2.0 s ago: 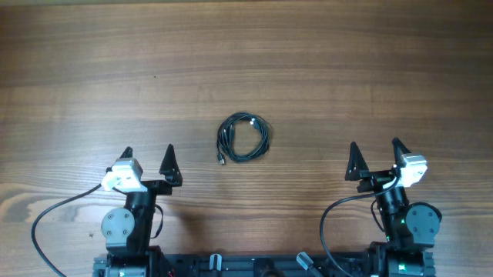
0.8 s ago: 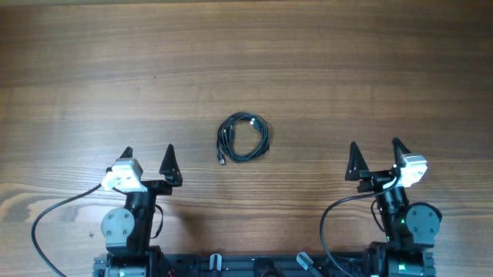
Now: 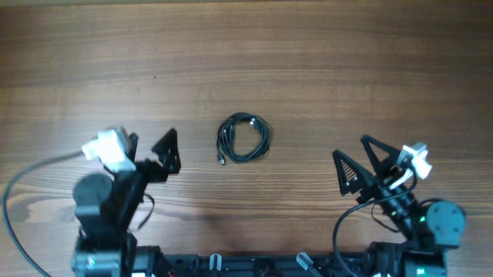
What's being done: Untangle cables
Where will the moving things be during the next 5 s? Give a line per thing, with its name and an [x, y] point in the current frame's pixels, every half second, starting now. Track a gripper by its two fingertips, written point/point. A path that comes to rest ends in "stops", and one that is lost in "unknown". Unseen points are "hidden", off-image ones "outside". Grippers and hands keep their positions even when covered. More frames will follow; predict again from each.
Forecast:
robot's left gripper: [138, 134]/[174, 130] [175, 113]/[203, 121] [182, 127]/[199, 128] [188, 124]/[204, 122] [216, 132]/[228, 132] [221, 134]/[228, 133] [233, 145]/[239, 142] [228, 146]/[244, 139] [227, 137]/[242, 134] [218, 144]/[233, 141] [220, 147]/[232, 144]
robot's right gripper: [336, 151]/[362, 136] [321, 119]/[328, 96] [317, 147]/[342, 144] [326, 130]/[344, 126] [329, 167]/[360, 168] [290, 145]/[323, 139] [294, 133]/[330, 134] stops

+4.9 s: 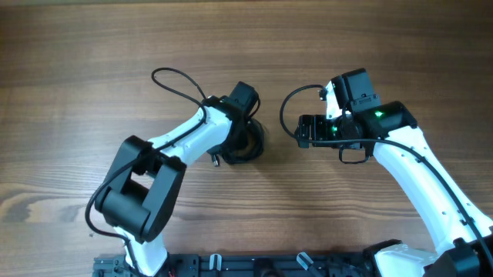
black cable with silver USB plug: [240, 140] [241, 137] [249, 124] [236, 133] [218, 148] [210, 152] [211, 150] [212, 148] [211, 148] [204, 151] [200, 153]
short black cable: [238, 141] [240, 138] [247, 124] [234, 133] [216, 148] [209, 152] [210, 150] [211, 148] [210, 149] [203, 152] [199, 154]
thin black cable: [240, 140] [241, 137] [249, 120] [235, 130] [217, 146] [209, 151] [210, 149] [211, 147] [210, 148] [203, 150] [199, 152]
robot's left gripper: [219, 147]/[234, 144] [226, 145]/[227, 145] [235, 112]/[235, 112] [205, 95]/[207, 95] [197, 102]/[212, 100] [157, 107]/[171, 99] [165, 109]/[179, 101] stops
robot's right gripper: [297, 135]/[333, 136] [297, 135]/[333, 135] [296, 131]/[329, 129] [267, 135]/[290, 120] [256, 139]/[280, 124] [209, 163]/[228, 145] [205, 155]/[232, 148] [208, 143]/[233, 134] [215, 155]/[237, 141] [218, 155]/[235, 149] [224, 148]/[225, 148]

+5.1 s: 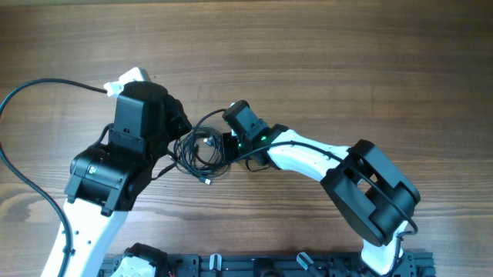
black cable with silver USB plug: [200, 153] [253, 128] [273, 142] [276, 154] [280, 158] [280, 158] [276, 147] [265, 120] [273, 112] [274, 125] [277, 134]
short black cable: [199, 154] [253, 126] [280, 139] [280, 160] [285, 163] [285, 163] [279, 150] [263, 116] [268, 105] [270, 115] [270, 124]
thin black cable: [199, 152] [253, 127] [277, 142] [281, 161] [287, 166] [287, 166] [281, 153] [268, 121] [277, 115] [277, 123] [281, 126]
robot's left gripper: [165, 112]/[179, 104] [179, 109]/[179, 109] [203, 108]/[203, 108] [215, 116]/[216, 116] [210, 109]/[213, 109] [210, 103]/[210, 103] [207, 102]/[207, 102] [202, 100]/[202, 100] [224, 107]/[237, 112] [235, 113]/[253, 132] [260, 131]/[267, 142]
robot's right gripper: [224, 148]/[225, 147] [244, 110]/[245, 110] [323, 111]/[325, 111] [283, 168]/[323, 161] [253, 173]/[276, 161] [238, 156]/[258, 149] [253, 164]/[255, 163] [247, 130]/[248, 129] [267, 81]/[268, 80] [269, 88]/[270, 87] [269, 91]/[271, 90]

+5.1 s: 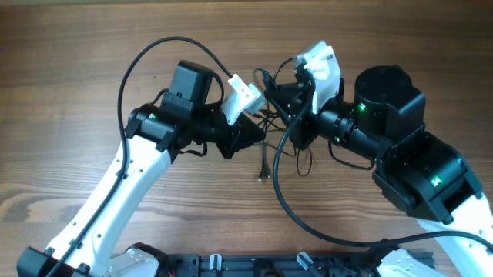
black cable with silver USB plug: [277, 135] [263, 132] [242, 136] [233, 139] [233, 141] stops
short black cable: [270, 125] [232, 133] [177, 138] [176, 141] [185, 143] [191, 145] [190, 145] [186, 140] [179, 129] [207, 94] [344, 104]
thin black cable: [281, 127] [240, 121] [188, 133] [189, 150] [205, 164] [215, 173] [215, 174] [214, 175] [213, 180] [208, 178] [208, 178]
robot's left gripper: [263, 135]/[265, 137] [176, 101]/[176, 101] [133, 99]/[133, 99] [164, 97]/[164, 98] [172, 107]/[172, 107] [172, 107]/[172, 107] [172, 106]/[172, 107] [167, 97]/[167, 97] [164, 91]/[165, 93] [154, 57]/[166, 91] [158, 62]/[164, 72]
robot's right gripper: [269, 91]/[271, 90] [340, 81]/[342, 81] [334, 82]/[385, 92] [225, 131]/[247, 96] [222, 132]/[240, 98] [203, 128]/[215, 96] [209, 135]/[226, 109] [191, 158]/[203, 117] [181, 143]/[181, 143] [232, 92]/[232, 91] [373, 51]/[374, 51]

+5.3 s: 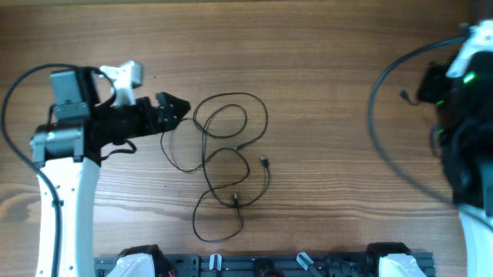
black cable with silver USB plug: [233, 143] [233, 143] [233, 143] [233, 143] [233, 143] [233, 143] [233, 143] [233, 143] [233, 144] [233, 144] [250, 146]
short black cable: [435, 112] [479, 100] [483, 137] [484, 142] [484, 142] [484, 142] [484, 142] [484, 142] [484, 142] [484, 142] hidden
thin black cable: [208, 178] [208, 178] [208, 178] [208, 178] [208, 178] [208, 178] [208, 178] [207, 170] [206, 157] [205, 144] [234, 121]
robot's left gripper: [161, 112]/[188, 105] [217, 133]/[251, 147] [242, 136]/[273, 151] [244, 131]/[276, 146] [156, 98]/[184, 82] [126, 101]/[152, 81] [125, 101]/[153, 80] [124, 102]/[154, 80] [124, 102]/[154, 80] [128, 101]/[158, 79] [128, 101]/[158, 79]
robot's right gripper: [460, 53]/[460, 53] outside outside [471, 90]/[474, 124] [277, 126]/[301, 117] [235, 177]/[253, 146] [230, 195]/[245, 164] [234, 201]/[247, 170] [224, 183]/[233, 167] [214, 158]/[215, 158] [291, 50]/[291, 50]

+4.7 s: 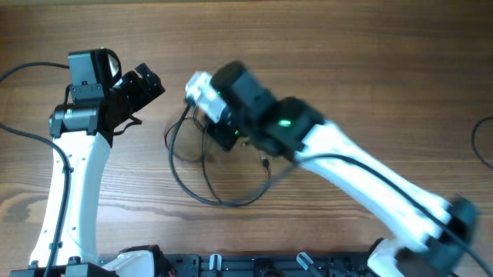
black cable with silver USB plug: [233, 144] [260, 148] [287, 152] [303, 154] [305, 156] [309, 161] [313, 166] [319, 173] [294, 163] [259, 146] [236, 136]
thin black cable: [204, 138] [254, 109] [304, 79] [344, 69] [366, 82] [379, 89] [393, 96] [396, 99] [414, 100] [402, 98] [370, 96]
robot's left gripper: [128, 101]/[158, 79] [129, 103]/[159, 81] [185, 108]/[210, 110] [247, 125]/[264, 145] [285, 131]/[298, 157] [291, 128]/[306, 154] [298, 133]/[314, 160] [309, 156]/[311, 160] [281, 150]/[281, 150] [194, 123]/[194, 123] [220, 128]/[220, 128]
robot's right gripper: [206, 112]/[206, 111] [402, 41]/[402, 41] [371, 33]/[371, 33] [395, 39]/[395, 39] [409, 56]/[410, 56] [456, 80]/[457, 80] [467, 84]/[467, 84] [464, 85]/[465, 85] [473, 87]/[473, 87] outside [388, 46]/[389, 46]

